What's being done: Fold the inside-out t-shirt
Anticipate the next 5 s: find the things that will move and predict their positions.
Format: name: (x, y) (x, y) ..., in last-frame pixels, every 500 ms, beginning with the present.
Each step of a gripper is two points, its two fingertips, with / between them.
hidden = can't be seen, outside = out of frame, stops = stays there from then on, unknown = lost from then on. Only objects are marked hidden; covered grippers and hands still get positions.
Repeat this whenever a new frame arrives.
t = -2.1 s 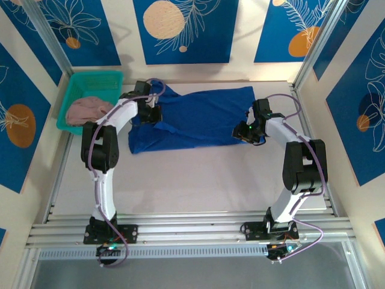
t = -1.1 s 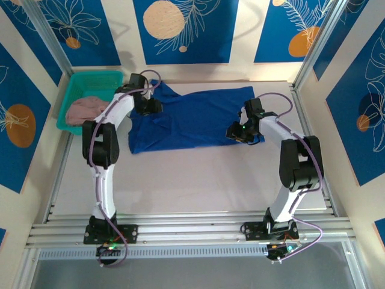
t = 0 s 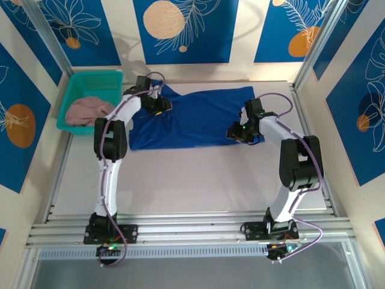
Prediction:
blue t-shirt: (196, 119) (196, 119) (196, 119) (195, 125) (192, 133) (194, 142) (196, 151) (197, 158) stops
robot's left gripper: (164, 111)/(171, 109) (149, 117)/(159, 115) (143, 140)/(153, 138) (134, 152)/(145, 150) (137, 151)/(149, 148) (145, 141)/(156, 138) (148, 158)/(159, 156) (149, 131)/(160, 128) (156, 105)/(166, 103) (163, 103)/(169, 101) (165, 102)/(165, 102)
robot's right gripper: (229, 136)/(235, 138) (234, 135)/(240, 137) (247, 139)/(250, 141) (257, 150)/(259, 151) (249, 137)/(255, 140) (245, 132)/(249, 134) (257, 155)/(262, 156) (251, 138)/(258, 141) (243, 125)/(255, 130) (241, 127)/(252, 132) (241, 124)/(251, 129)

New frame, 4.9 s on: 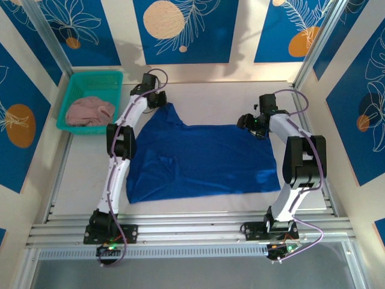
blue t-shirt: (197, 158) (197, 158) (197, 158) (197, 158) (197, 157) (198, 162) (199, 169) stops
robot's left gripper: (164, 102)/(165, 102) (165, 101)/(165, 101) (166, 101)/(166, 101) (166, 101)/(166, 101) (161, 92)/(161, 92) (151, 112)/(151, 112) (146, 138)/(146, 138) (146, 151)/(146, 151) (144, 156)/(144, 156) (144, 162)/(144, 162) (144, 171)/(144, 171)
robot's right gripper: (240, 126)/(250, 131) (260, 116)/(269, 122) (260, 121)/(267, 124) (263, 122)/(263, 123) (267, 119)/(267, 120) (273, 132)/(273, 132) (273, 143)/(273, 143) (273, 145)/(273, 145) (273, 148)/(273, 149) (273, 153)/(274, 153) (271, 156)/(278, 159)

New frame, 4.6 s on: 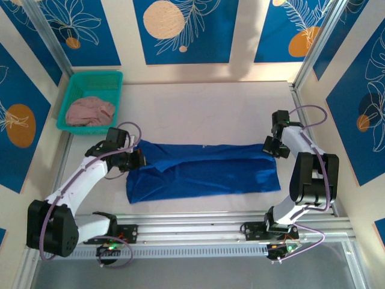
robot's left gripper: (144, 163)/(144, 163) (145, 172)/(145, 172) (146, 172)/(146, 172) (146, 172)/(146, 172) (146, 172)/(146, 172) (146, 172)/(146, 172) (146, 173)/(146, 173) (139, 178)/(149, 175) (137, 171)/(149, 167) (143, 169)/(151, 167) (142, 178)/(150, 176)
robot's right gripper: (274, 154)/(274, 154) (265, 150)/(274, 154) (189, 161)/(198, 159) (159, 176)/(171, 164) (157, 171)/(168, 158) (164, 166)/(171, 158) (170, 174)/(172, 172) (176, 189)/(179, 185) (177, 177)/(182, 173) (174, 178)/(177, 177) (175, 178)/(179, 177)

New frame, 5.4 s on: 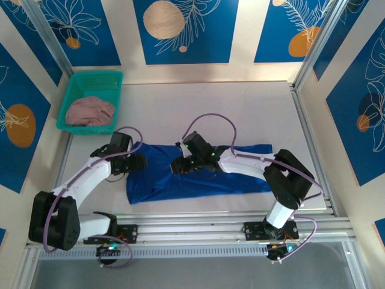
blue t-shirt: (200, 171) (201, 171) (201, 171) (203, 171) (194, 169) (164, 163) (158, 162) (153, 161) (155, 160) (169, 161) (185, 160)
robot's left gripper: (125, 168)/(142, 164) (129, 170)/(148, 166) (143, 169)/(155, 168) (156, 168)/(156, 168) (143, 163)/(143, 163) (113, 154)/(113, 154) (106, 151)/(106, 151) (101, 144)/(101, 144) (111, 146)/(111, 146) (152, 146)/(152, 146) (199, 147)/(208, 145)
robot's right gripper: (173, 168)/(178, 166) (176, 168)/(181, 167) (178, 170)/(184, 169) (179, 170)/(184, 169) (188, 156)/(198, 155) (212, 148)/(229, 150) (208, 152)/(221, 153) (201, 154)/(211, 154) (200, 160)/(208, 160) (201, 156)/(209, 157) (219, 150)/(228, 152)

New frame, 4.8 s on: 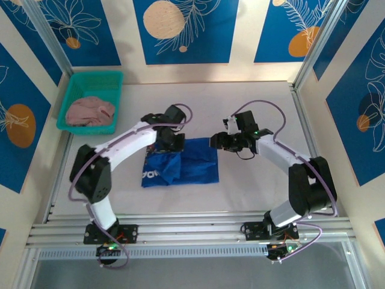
blue t-shirt: (181, 161) (191, 159) (195, 158) (195, 158) (196, 158) (198, 159) (199, 157) (200, 156) (199, 157) (197, 158) (203, 164)
robot's left gripper: (179, 150)/(179, 150) (211, 143)/(224, 142) (174, 152)/(190, 151) (195, 161)/(209, 161) (229, 168)/(242, 175) (175, 153)/(190, 154) (174, 161)/(189, 162) (174, 170)/(189, 172) (172, 141)/(187, 140) (168, 151)/(182, 150) (176, 172)/(191, 172)
robot's right gripper: (210, 144)/(219, 145) (234, 149)/(244, 154) (211, 136)/(223, 140) (213, 134)/(219, 136) (232, 124)/(240, 128) (218, 133)/(227, 136) (221, 129)/(221, 129) (220, 124)/(226, 125) (219, 142)/(230, 144) (219, 155)/(229, 159) (208, 133)/(220, 135)

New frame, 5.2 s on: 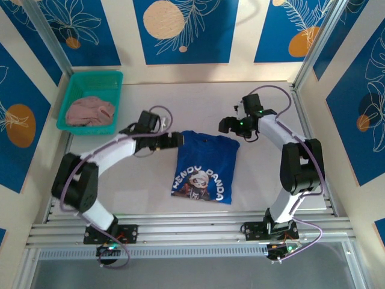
blue t-shirt: (205, 167) (205, 167) (205, 167) (205, 164) (206, 162) (206, 152) (203, 114) (200, 113) (201, 148) stops
robot's left gripper: (166, 145)/(182, 143) (175, 137)/(190, 137) (180, 138)/(191, 138) (189, 140)/(193, 139) (194, 140)/(194, 140) (187, 131)/(187, 131) (181, 73)/(182, 73) (180, 113)/(180, 113) (185, 143)/(185, 143) (181, 149)/(181, 149) (174, 147)/(180, 146)
robot's right gripper: (221, 130)/(235, 133) (223, 140)/(238, 145) (221, 141)/(231, 144) (220, 142)/(226, 144) (220, 140)/(221, 141) (222, 128)/(222, 129) (221, 74)/(222, 74) (216, 109)/(216, 110) (219, 140)/(220, 140) (216, 137)/(217, 137) (211, 131)/(219, 132)

